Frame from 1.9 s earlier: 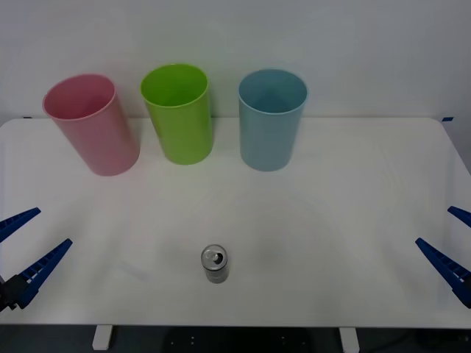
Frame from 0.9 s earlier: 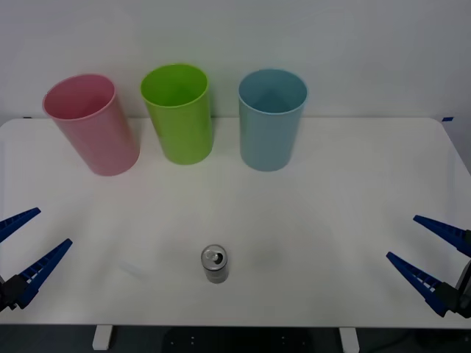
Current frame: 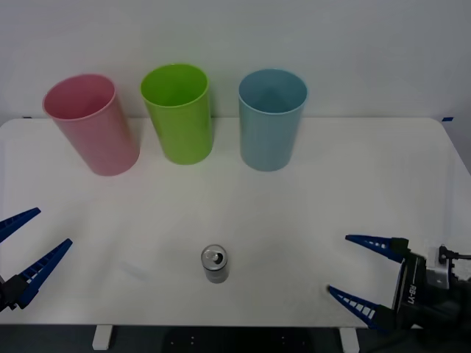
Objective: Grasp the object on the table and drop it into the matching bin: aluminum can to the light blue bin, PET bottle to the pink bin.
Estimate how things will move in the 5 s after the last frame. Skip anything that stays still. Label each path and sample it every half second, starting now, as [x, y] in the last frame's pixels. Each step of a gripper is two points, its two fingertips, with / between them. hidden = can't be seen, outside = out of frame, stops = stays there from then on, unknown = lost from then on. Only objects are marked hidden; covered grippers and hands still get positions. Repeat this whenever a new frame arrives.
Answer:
aluminum can: [215, 263] [215, 263] [215, 263] [215, 263] [215, 263] [215, 263] [217, 260] [220, 256] [222, 250] [240, 228] [258, 202]
robot's right gripper: [333, 285]/[350, 239] [302, 293]/[316, 245] [269, 286]/[284, 241] [240, 291]/[256, 245] [216, 289]/[233, 245] [203, 282]/[221, 239] [204, 276]/[218, 242] [210, 259]/[211, 256] [213, 251]/[214, 248] [231, 229]/[232, 226] [244, 202]/[246, 199]

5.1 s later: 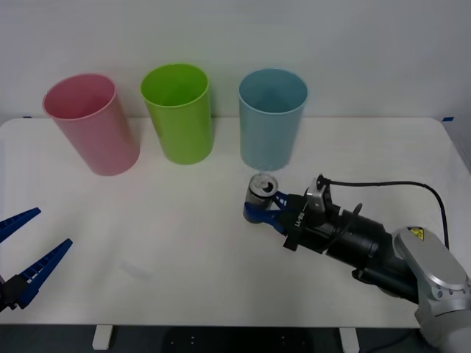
aluminum can: [260, 199] [278, 171] [291, 140] [289, 104] [287, 69] [282, 44] [278, 45] hidden hidden hidden hidden
robot's right gripper: [247, 199]/[249, 196] [264, 170]/[266, 168] [275, 139]/[277, 137] [280, 88]/[283, 86] [278, 53]/[280, 52] [270, 43]/[273, 42] [266, 45]/[272, 43] [251, 52]/[283, 41] [259, 64]/[292, 49] [277, 96]/[308, 76] [301, 149]/[330, 118]

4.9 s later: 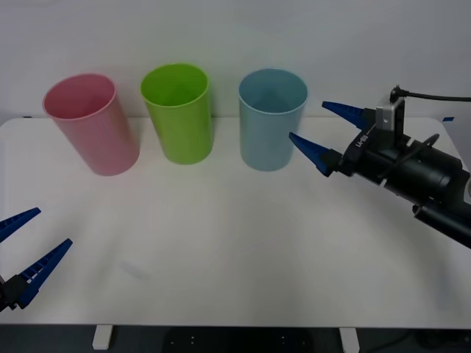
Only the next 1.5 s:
robot's right gripper: [293, 133]/[323, 106] [322, 187]/[347, 150] [353, 232]/[375, 193] [369, 253]/[391, 216]

